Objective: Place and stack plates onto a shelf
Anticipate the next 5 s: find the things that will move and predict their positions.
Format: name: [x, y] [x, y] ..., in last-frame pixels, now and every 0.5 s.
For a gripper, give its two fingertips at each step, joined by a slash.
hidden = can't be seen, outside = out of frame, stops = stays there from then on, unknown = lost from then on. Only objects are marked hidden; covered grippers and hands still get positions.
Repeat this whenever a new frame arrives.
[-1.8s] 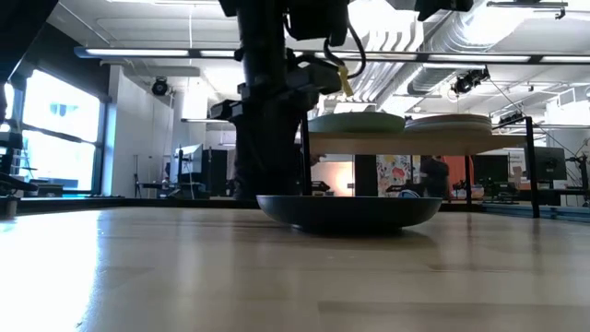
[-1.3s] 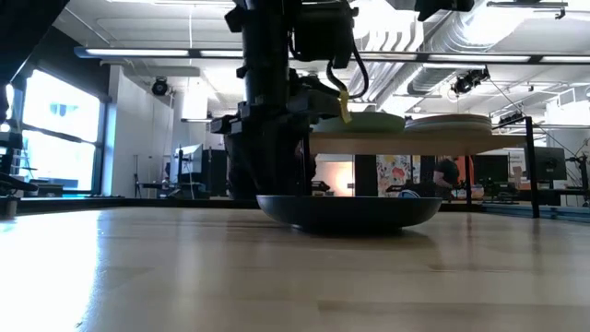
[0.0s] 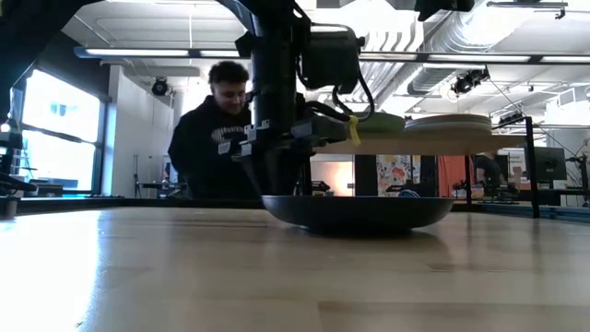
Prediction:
dark plate: [358, 214] [348, 215] [332, 176] [325, 120] [323, 58] [320, 27] [322, 33] [321, 34] [321, 35] [323, 35] [329, 34]
robot's left gripper: [271, 210]/[280, 210] [275, 208]/[276, 208] [267, 179]/[267, 179] [275, 83]/[275, 83] [284, 27]/[284, 27] [280, 39]/[280, 39] [281, 40]/[281, 40] [281, 42]/[281, 42] [282, 40]/[282, 40] [282, 39]/[283, 39] [286, 35]/[292, 32]
robot's right gripper: [418, 14]/[420, 20] [418, 14]/[420, 20] [418, 14]/[420, 20] [417, 15]/[419, 21] outside/[386, 3] outside [373, 3]/[378, 6] outside/[370, 5] [351, 14]/[359, 19] [357, 19]/[357, 19] [363, 25]/[363, 25]

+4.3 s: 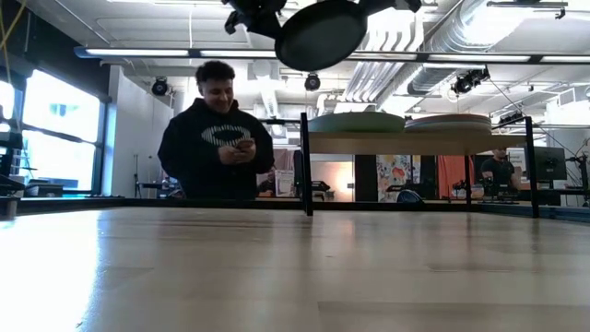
dark plate: [321, 35] [327, 34] [343, 39] [362, 56] [360, 77] [358, 89] [358, 99] [358, 108] [357, 115] stops
robot's left gripper: [282, 39]/[282, 39] [287, 37]/[290, 35] [279, 25]/[286, 21] [267, 28]/[273, 25] [257, 36]/[263, 34] stops
robot's right gripper: [356, 18]/[356, 19] [360, 21]/[360, 21] [380, 31]/[380, 31] [402, 43]/[402, 43] [395, 74]/[395, 74] [394, 99]/[394, 99] [394, 118]/[394, 118] [394, 119]/[394, 119] [389, 114]/[397, 119] [392, 105]/[401, 110] [390, 97]/[399, 103]

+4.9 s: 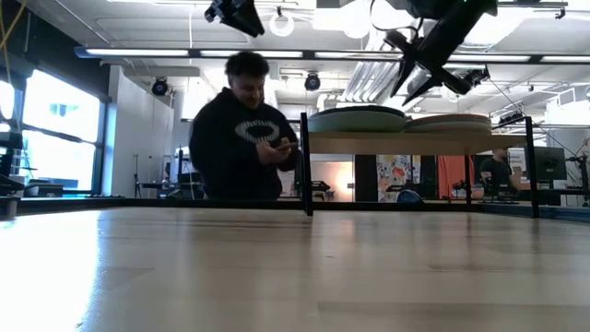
white plate: hidden hidden hidden hidden hidden hidden hidden hidden hidden [579, 144] [503, 99]
robot's left gripper: [257, 36]/[262, 34] [232, 60]/[237, 57] [201, 66]/[206, 62] [192, 53]/[198, 48] [184, 36]/[191, 28] [172, 16]/[180, 5] [172, 7]/outside [173, 8]/outside [176, 12]/[183, 0] [195, 30]/[201, 20] [241, 15]/[247, 3]
robot's right gripper: [392, 98]/[401, 105] [382, 72]/[390, 82] [441, 49]/[447, 64] [538, 30]/[531, 49] outside outside outside outside outside outside [497, 73]/[497, 73]

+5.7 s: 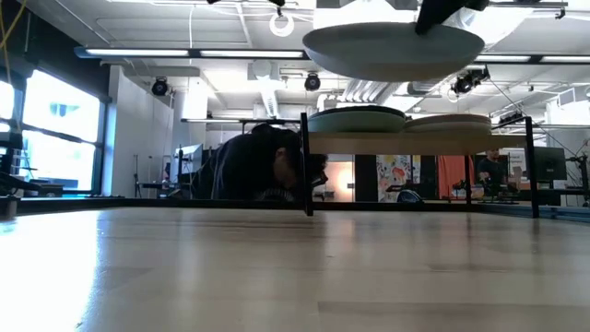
white plate: [394, 52] [370, 53] [361, 40] [353, 28] [347, 20] [345, 19] [338, 16] [327, 33] [319, 44] [314, 45] [311, 45]
robot's left gripper: [284, 4]/outside [283, 21]/[294, 10] [283, 24]/[294, 13] [283, 24]/[294, 13] [286, 21]/[287, 21] [287, 21]/[287, 21] [286, 28]/[286, 28] [277, 52]/[277, 52] [277, 58]/[277, 58] [277, 52]/[277, 52] [278, 51]/[278, 50]
robot's right gripper: [419, 37]/[419, 37] [405, 38]/[405, 38] [385, 31]/[385, 31] [381, 15]/[381, 15] [386, 18]/[386, 18] [386, 18]/[386, 18] [377, 13]/[384, 22] [374, 14]/[383, 22] [377, 25]/[385, 31] [363, 13]/[372, 20] [346, 27]/[354, 34]

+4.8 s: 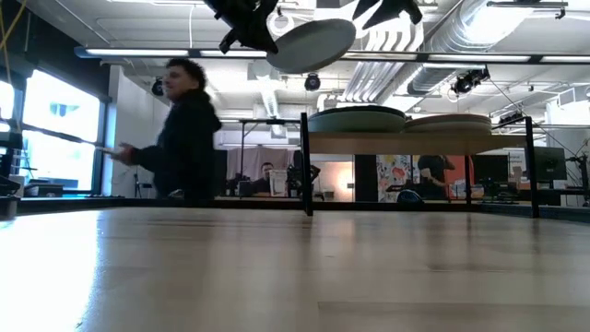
white plate: [311, 46] [313, 44] [313, 46] [319, 43] [360, 47] [368, 63] [359, 80] [353, 92] [355, 105] stops
robot's left gripper: [277, 51]/[277, 51] [278, 51]/[278, 51] [277, 51]/[278, 51] [277, 49]/[282, 44] [260, 16]/[266, 10] [251, 27]/[256, 22] [246, 33]/[251, 28] stops
robot's right gripper: [352, 21]/[361, 28] [342, 36]/[350, 42] [347, 41]/[347, 41] [355, 43]/[355, 43] [400, 41]/[400, 41] [400, 57]/[400, 57] [394, 85]/[394, 85] [385, 100]/[385, 100] [392, 109]/[392, 109] [390, 111]/[393, 113] [389, 102]/[397, 109]

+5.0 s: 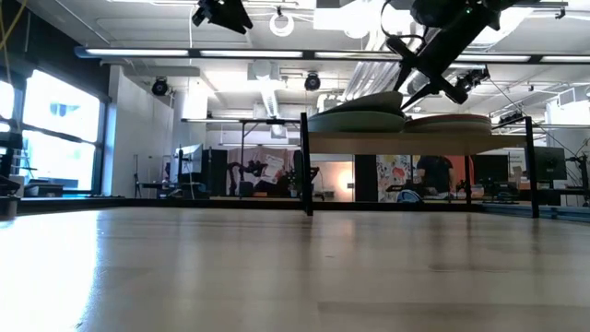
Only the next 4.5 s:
robot's left gripper: [245, 33]/[251, 29] [245, 33]/[251, 29] [245, 33]/[251, 29] [245, 34]/[250, 29] [243, 37]/[248, 32] [243, 37]/[248, 33] [242, 39]/[247, 35] [189, 67]/[194, 63] [166, 53]/[169, 47] [130, 36]/[128, 26]
robot's right gripper: [389, 102]/[397, 109] [396, 101]/[406, 110] [396, 91]/[405, 100] [393, 97]/[403, 105] [396, 91]/[406, 100] [395, 97]/[405, 105] [393, 95]/[403, 104] [374, 54]/[380, 67] [375, 38]/[380, 53] [394, 36]/[398, 53]

